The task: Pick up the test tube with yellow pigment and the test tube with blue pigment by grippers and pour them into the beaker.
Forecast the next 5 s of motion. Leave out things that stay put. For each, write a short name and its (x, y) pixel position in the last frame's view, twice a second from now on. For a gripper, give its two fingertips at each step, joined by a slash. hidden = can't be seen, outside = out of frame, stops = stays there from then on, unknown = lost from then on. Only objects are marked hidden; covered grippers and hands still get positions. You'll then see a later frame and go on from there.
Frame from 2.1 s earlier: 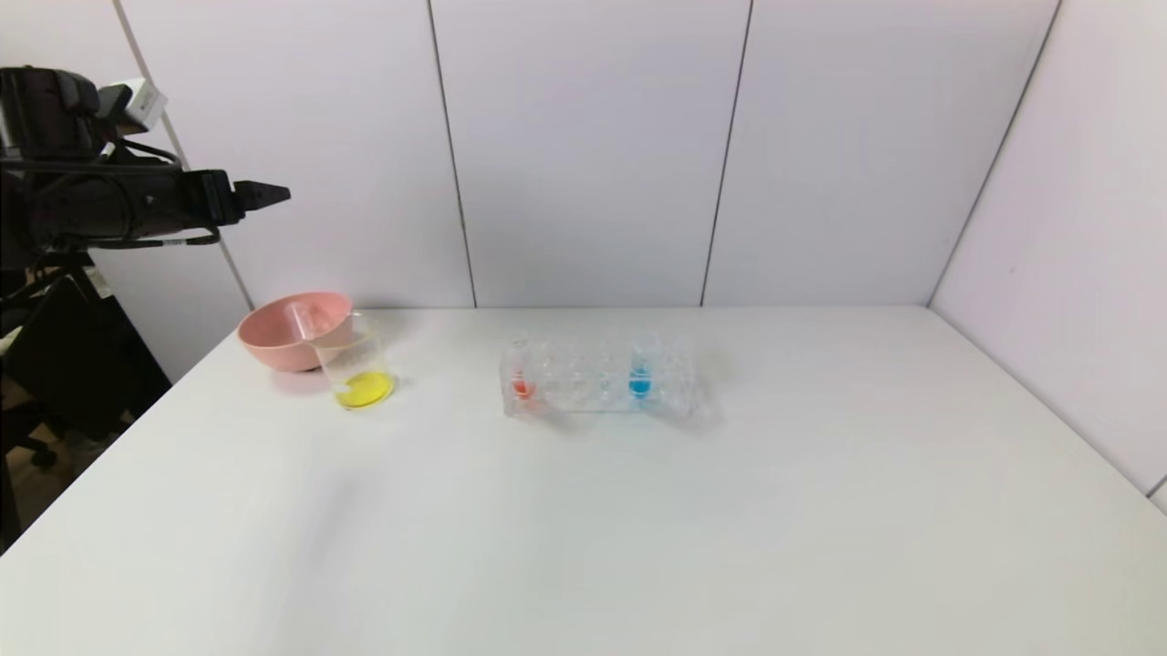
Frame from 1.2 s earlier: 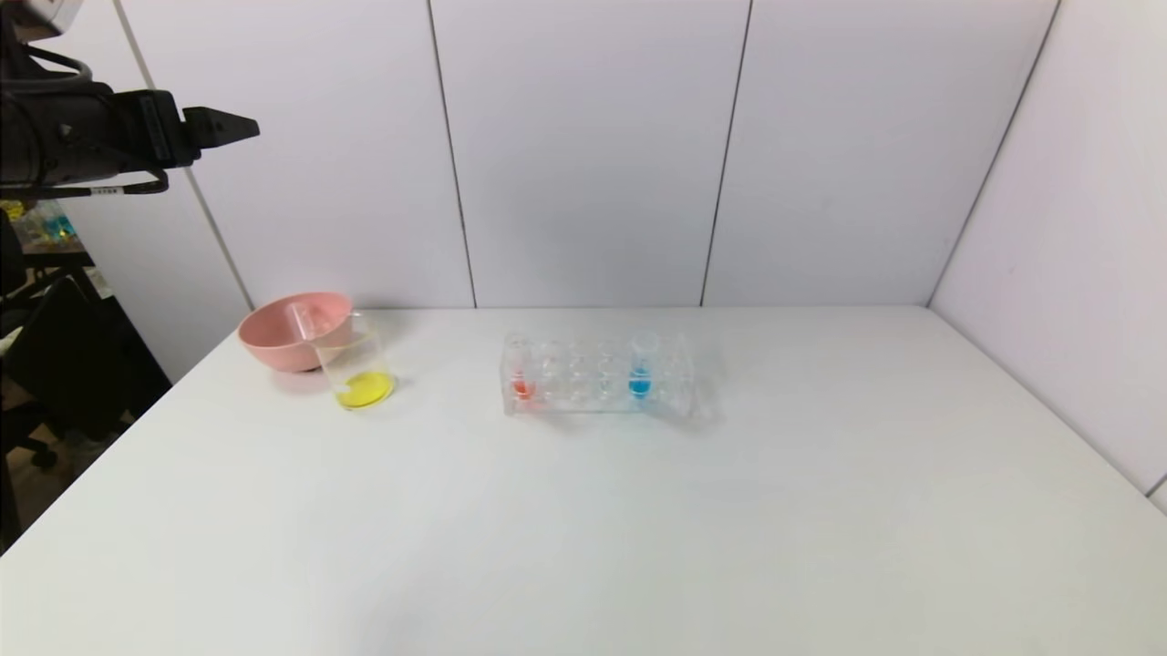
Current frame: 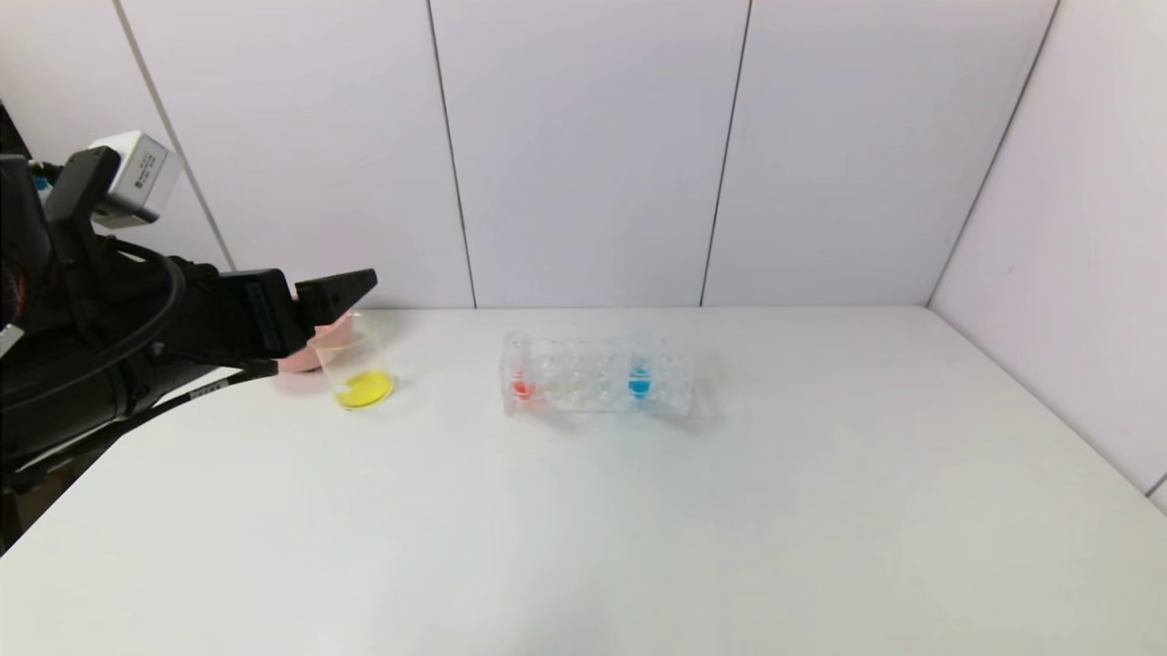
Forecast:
robot's left gripper: (258, 277)/(361, 267) (340, 319)/(444, 322) (444, 337)/(545, 338) (522, 357)/(616, 364) (557, 371)/(647, 379) (580, 371)/(666, 378) (588, 352)/(668, 354) (588, 348)/(667, 350) (594, 349)/(666, 352) (624, 346)/(644, 348) (625, 343)/(643, 344)

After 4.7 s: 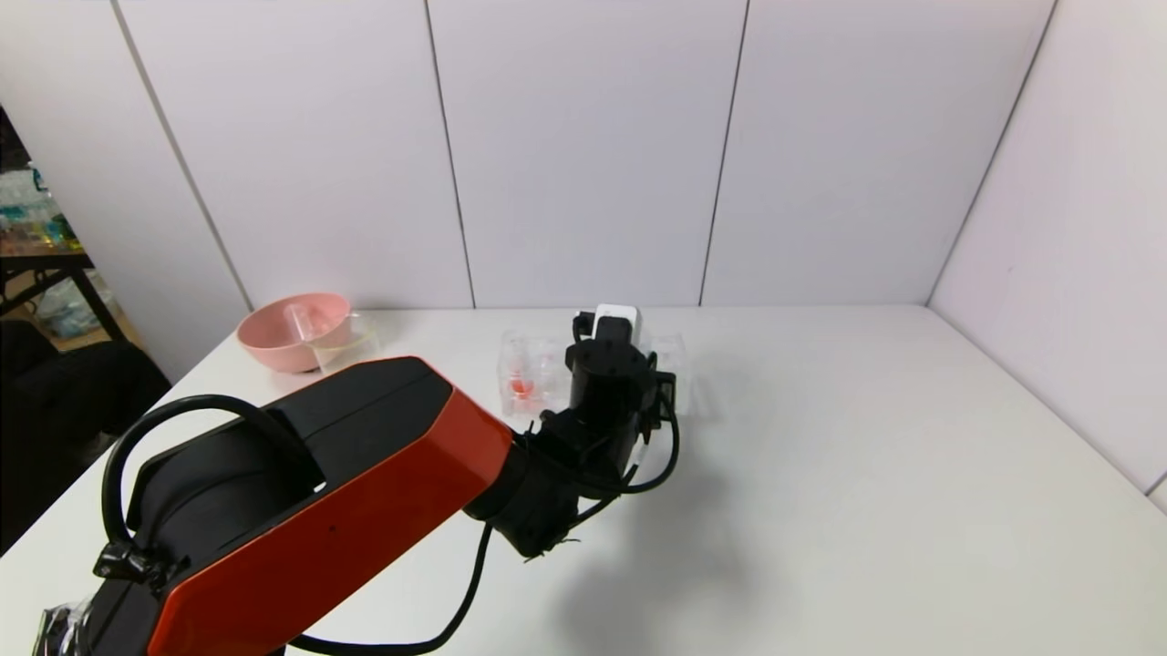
test tube with blue pigment: (644, 366) (644, 361) (645, 354) hidden hidden hidden hidden (516, 248) (461, 241) (366, 239) (283, 246)
robot's left gripper: (625, 345)/(643, 346) (627, 340)/(645, 341) (630, 327)/(648, 329) (633, 318)/(653, 320) (637, 312)/(657, 314) (641, 297)/(662, 300) (608, 273)/(629, 275) (525, 232)/(546, 233) (442, 221)/(463, 220) (341, 222)/(363, 219) (257, 229)/(279, 226)

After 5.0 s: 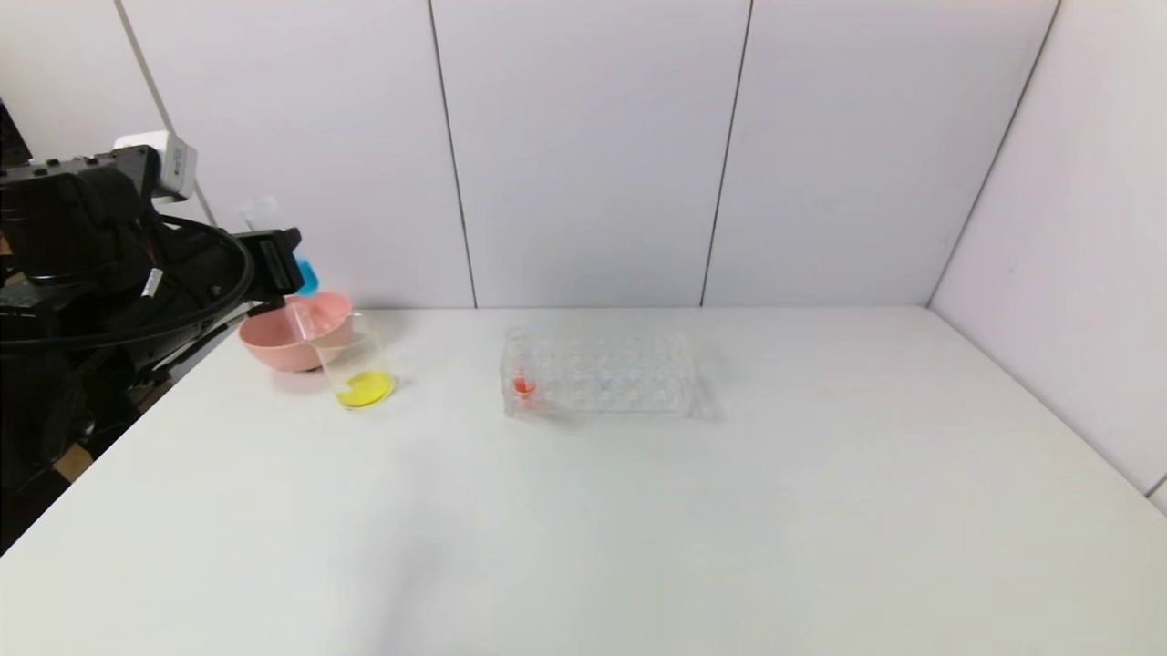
test tube with blue pigment: (283, 246) (224, 248) (191, 257) (185, 265) (191, 271) (199, 279) (207, 277) (213, 269) (220, 266) (236, 258) (252, 264)
robot's left gripper: (257, 229)/(279, 226) (192, 233)/(214, 228) (170, 240)/(193, 235) (164, 250)/(186, 246) (171, 255)/(192, 251) (178, 265)/(199, 261) (188, 257)/(208, 254) (193, 257)/(213, 254) (201, 260)/(221, 258) (224, 231)/(243, 234) (238, 239)/(253, 247)

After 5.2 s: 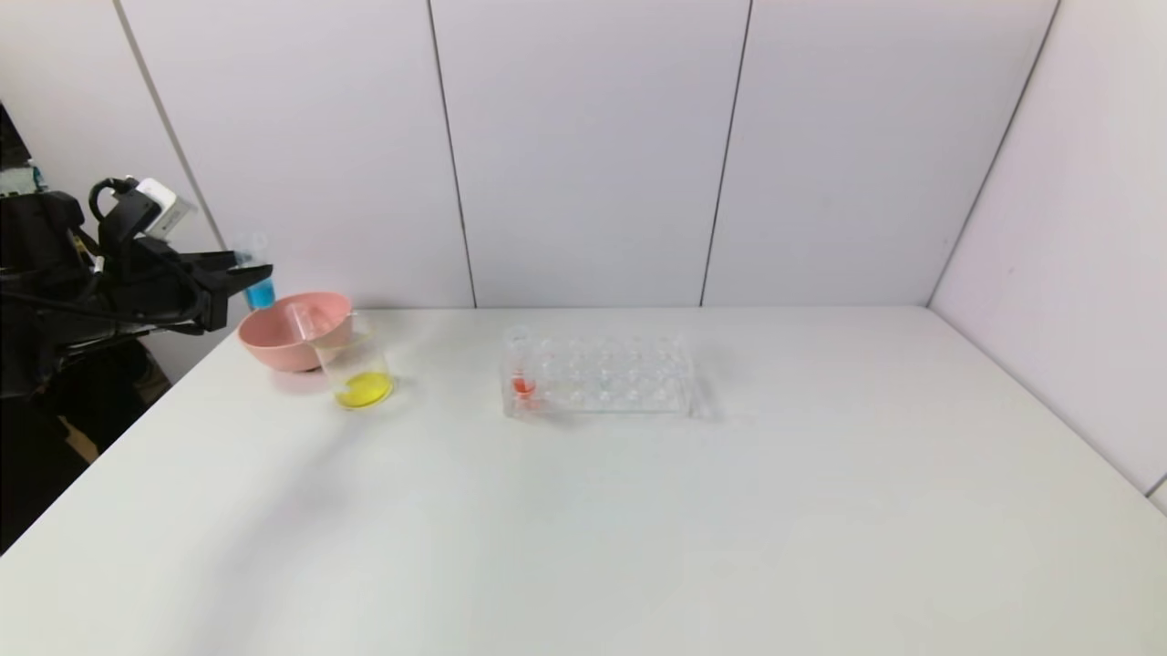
test tube with blue pigment: (257, 272) (245, 297) (246, 286) (245, 294) (248, 299) (255, 308) (262, 320) (265, 317) (269, 314) (276, 311) (280, 309)
robot's left gripper: (244, 253)/(258, 262) (240, 280)/(250, 293) (242, 268)/(250, 283) (244, 275)/(250, 291) (252, 281)/(255, 298) (258, 288)/(258, 305) (261, 305)/(259, 322) (263, 301)/(261, 318) (268, 299)/(265, 316) stops

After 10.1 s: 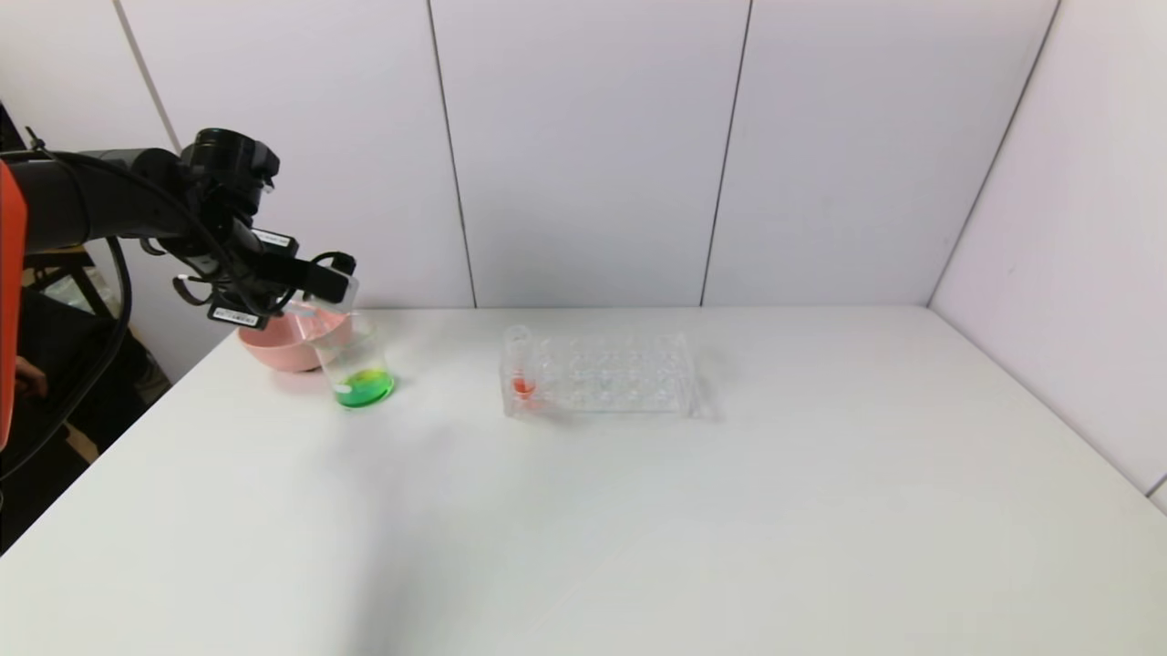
test tube with blue pigment: (297, 304) (297, 303) (296, 299) (287, 276) (277, 249) (268, 236) (261, 266) (279, 305) (292, 330) stops
robot's left gripper: (282, 282)/(276, 298) (278, 280)/(271, 296) (279, 275)/(273, 292) (273, 259)/(277, 276) (273, 224)/(287, 230) (256, 215)/(272, 214) (247, 243)/(263, 242) (248, 249)/(271, 247) (226, 248)/(291, 242) (208, 199)/(283, 194) (75, 45)/(182, 37)

